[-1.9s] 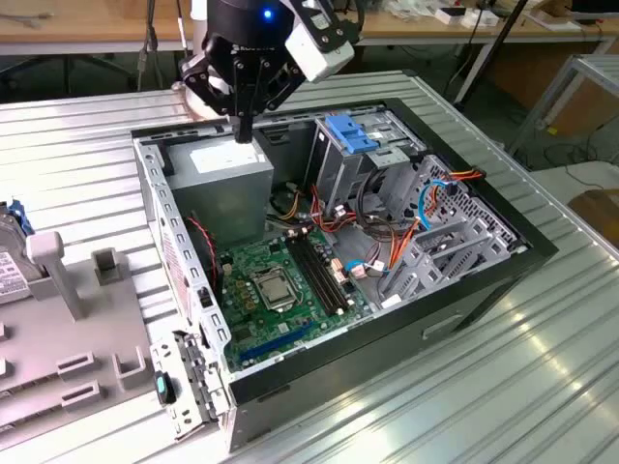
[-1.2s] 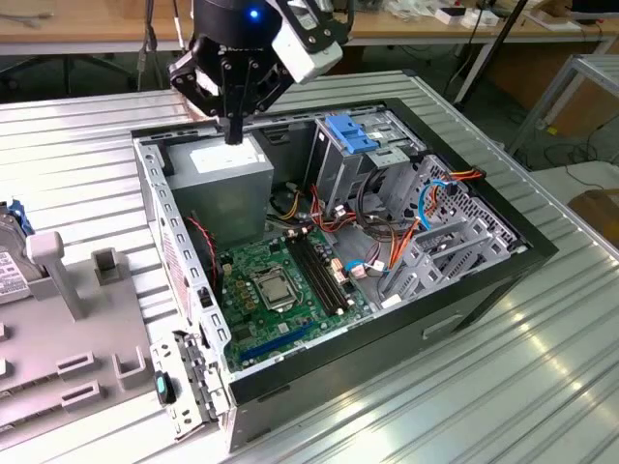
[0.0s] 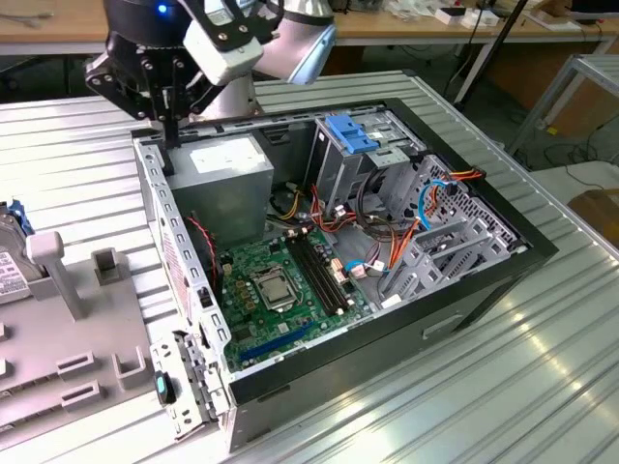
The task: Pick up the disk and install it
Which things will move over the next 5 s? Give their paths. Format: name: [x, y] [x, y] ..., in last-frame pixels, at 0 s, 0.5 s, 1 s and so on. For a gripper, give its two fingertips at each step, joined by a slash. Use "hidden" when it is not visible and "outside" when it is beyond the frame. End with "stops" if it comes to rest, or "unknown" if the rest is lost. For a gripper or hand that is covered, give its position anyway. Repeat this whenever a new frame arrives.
gripper: [170, 146]/[169, 146] [135, 151]/[134, 151] [102, 155]/[101, 155] [69, 159]/[68, 159] [40, 163]/[39, 163] outside outside outside outside stops

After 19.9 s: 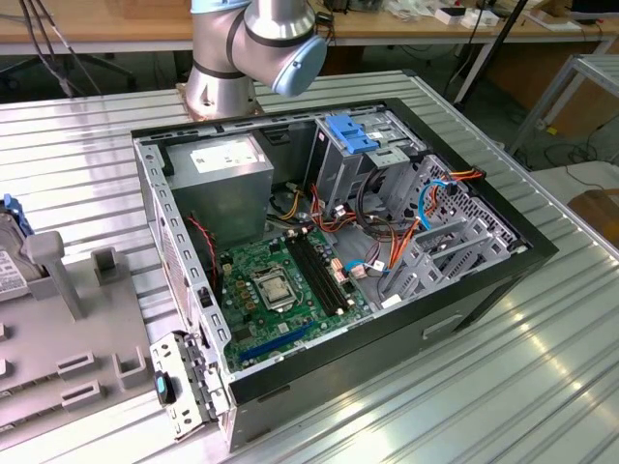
hard disk in blue caddy: [11, 252] [11, 252] [11, 250] [10, 245] [10, 241] [10, 237] [9, 230] [8, 223] [7, 214] [5, 203] [2, 189]

